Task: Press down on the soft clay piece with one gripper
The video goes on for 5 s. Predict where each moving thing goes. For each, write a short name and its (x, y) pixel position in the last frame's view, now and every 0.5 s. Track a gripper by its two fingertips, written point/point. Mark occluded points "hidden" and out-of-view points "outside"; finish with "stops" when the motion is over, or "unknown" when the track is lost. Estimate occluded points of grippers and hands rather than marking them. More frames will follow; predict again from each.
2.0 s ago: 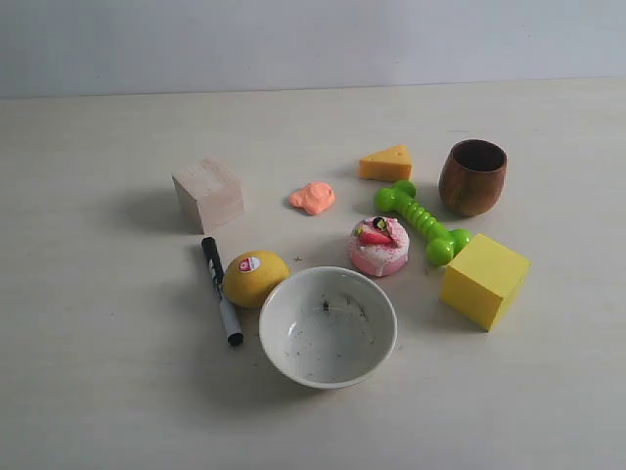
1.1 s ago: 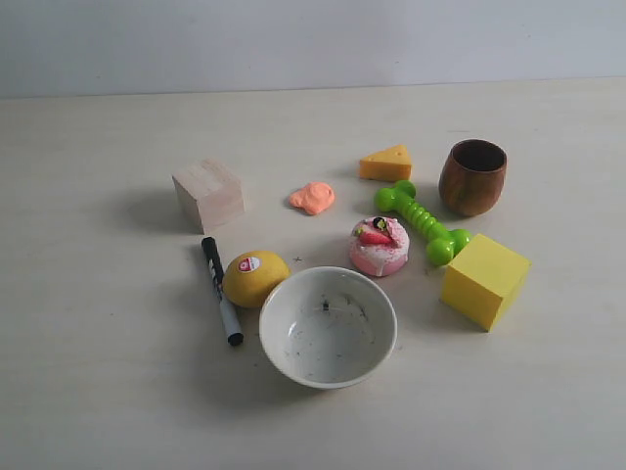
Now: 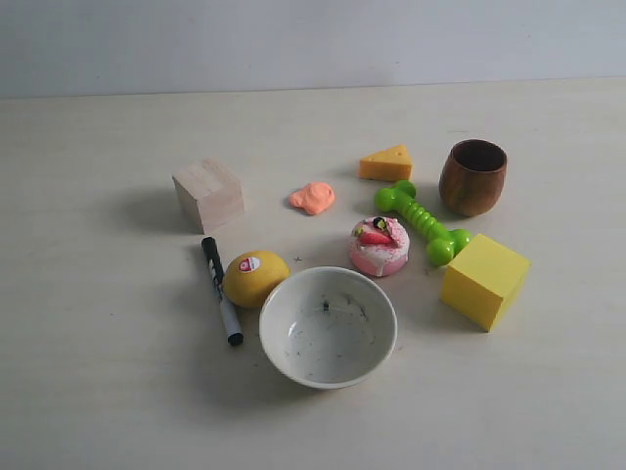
robot's right gripper: outside outside outside outside outside (355, 85)/(355, 85) (341, 136)/(341, 136) (329, 146)/(329, 146) (315, 179)/(315, 178) (316, 184)/(316, 183) (320, 194)/(320, 194)

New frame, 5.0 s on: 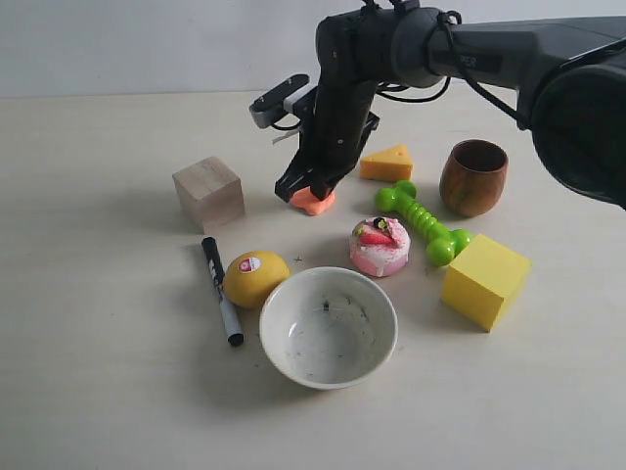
robot's right gripper: (320, 194)/(320, 194) (317, 196)/(317, 196) (316, 209)/(317, 208) (313, 214)/(320, 210) (310, 214)/(321, 206) (308, 215)/(323, 205) (306, 208)/(323, 198) (307, 204)/(322, 195) (307, 201)/(316, 196) (305, 198)/(309, 196) (302, 111)/(302, 111)

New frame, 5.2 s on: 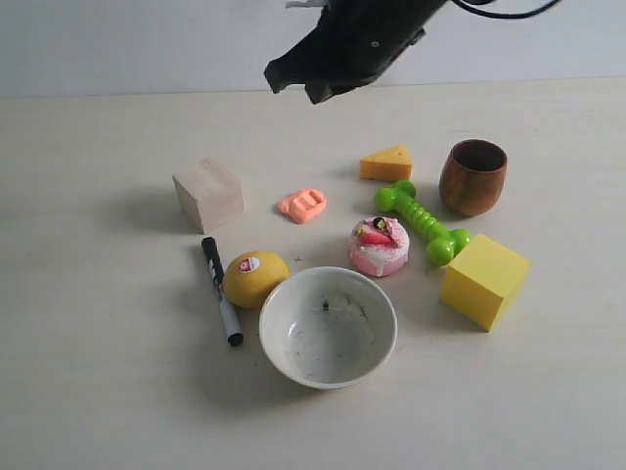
robot's right gripper: (313, 98)/(313, 98) (384, 4)/(385, 4) outside outside outside outside outside outside stops

